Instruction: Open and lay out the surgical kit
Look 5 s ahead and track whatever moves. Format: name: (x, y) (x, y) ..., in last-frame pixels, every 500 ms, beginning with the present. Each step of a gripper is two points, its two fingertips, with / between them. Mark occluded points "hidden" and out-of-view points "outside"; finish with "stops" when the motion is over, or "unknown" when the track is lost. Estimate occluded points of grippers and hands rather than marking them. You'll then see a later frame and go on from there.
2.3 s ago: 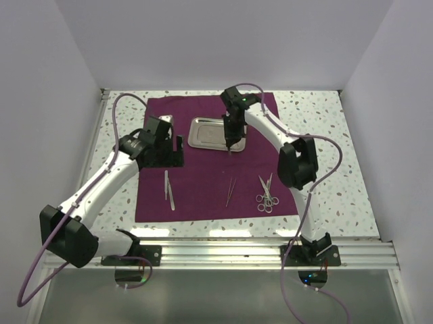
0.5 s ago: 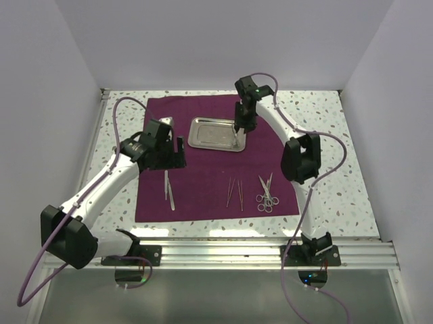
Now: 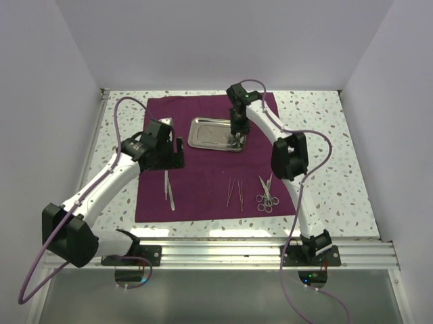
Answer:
robot's left gripper: (164, 166)/(184, 165) (164, 167)/(184, 166) (163, 167)/(183, 166) (160, 166)/(180, 165) (160, 166)/(180, 166) (161, 167)/(181, 166) (160, 169)/(180, 168) (158, 174)/(178, 173) (158, 175)/(178, 174) (164, 169)/(184, 168) (201, 131)/(218, 130)
robot's right gripper: (236, 136)/(240, 136) (236, 137)/(242, 137) (231, 135)/(237, 134) (232, 139)/(233, 139) (231, 140)/(232, 140) (234, 140)/(234, 140) (226, 137)/(237, 135) (229, 140)/(237, 139) (232, 140)/(232, 139) (234, 135)/(234, 135) (229, 138)/(229, 138)

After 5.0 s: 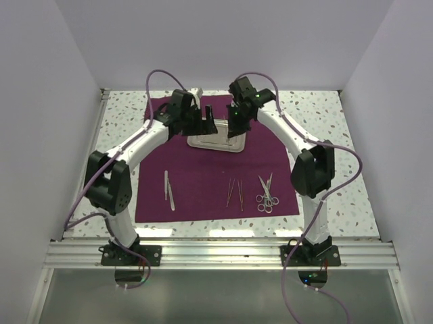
steel tweezers: (214, 142) (217, 151) (220, 159) stops
flat steel scalpel handle: (215, 143) (218, 154) (221, 166) (221, 167) (221, 167) (220, 168) stops
robot's left gripper: (199, 133)/(216, 131) (207, 136)/(220, 136) (198, 122)/(207, 124) (191, 123)/(203, 124) (183, 124)/(196, 126) (178, 132)/(192, 133) (176, 135)/(190, 136) (171, 140)/(186, 141) (168, 146)/(183, 147) (170, 146)/(185, 148) (188, 160)/(203, 163)
robot's right gripper: (230, 136)/(230, 136) (223, 136)/(223, 136) (232, 118)/(232, 118) (215, 158)/(220, 157) (223, 163)/(229, 162) (224, 167)/(231, 165) (221, 170)/(228, 167) (220, 172)/(225, 169) (221, 171)/(222, 170) (214, 147)/(214, 147) (214, 156)/(222, 152)

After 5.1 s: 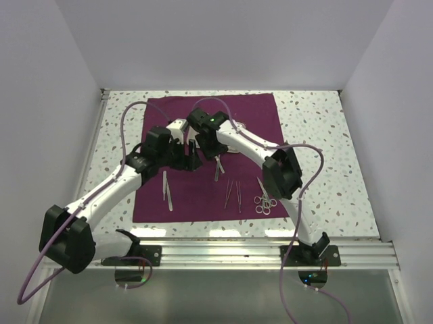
steel tweezers: (219, 162) (218, 161) (218, 159) (217, 159) (216, 156) (216, 149) (220, 149) (221, 149) (221, 150) (234, 165) (236, 186)
flat steel scalpel handle: (217, 168) (217, 167) (217, 166) (216, 166) (213, 163) (208, 154) (208, 150) (208, 146) (207, 138) (192, 142) (186, 149)
robot's left gripper: (186, 160)/(202, 163) (181, 163)/(197, 166) (180, 165)/(196, 168) (181, 165)/(197, 167) (187, 155)/(203, 158) (192, 170)/(207, 173) (199, 163)/(215, 166) (201, 161)/(214, 164) (208, 160)/(208, 160) (197, 160)/(197, 160) (186, 173)/(186, 173)
robot's right gripper: (213, 159)/(221, 155) (209, 160)/(216, 156) (212, 154)/(218, 151) (214, 153)/(214, 153) (211, 148)/(212, 148) (214, 140)/(214, 139) (218, 142)/(218, 142) (215, 136)/(216, 136) (217, 141)/(218, 141) (227, 149)/(227, 149) (237, 190)/(238, 190)

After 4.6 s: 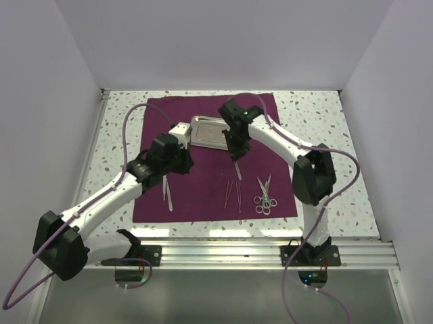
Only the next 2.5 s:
steel tweezers: (237, 168) (236, 189) (236, 198) stops
flat steel scalpel handle: (189, 143) (186, 149) (183, 156) (178, 175) (178, 191) (178, 194)
robot's left gripper: (193, 163)/(193, 163) (186, 173)/(186, 173) (185, 176)/(185, 176) (181, 189)/(181, 189) (168, 198)/(181, 196) (162, 164)/(177, 163)
robot's right gripper: (234, 159)/(234, 159) (235, 191)/(235, 191) (227, 183)/(238, 180) (227, 164)/(239, 161) (228, 164)/(241, 161) (229, 149)/(246, 144)

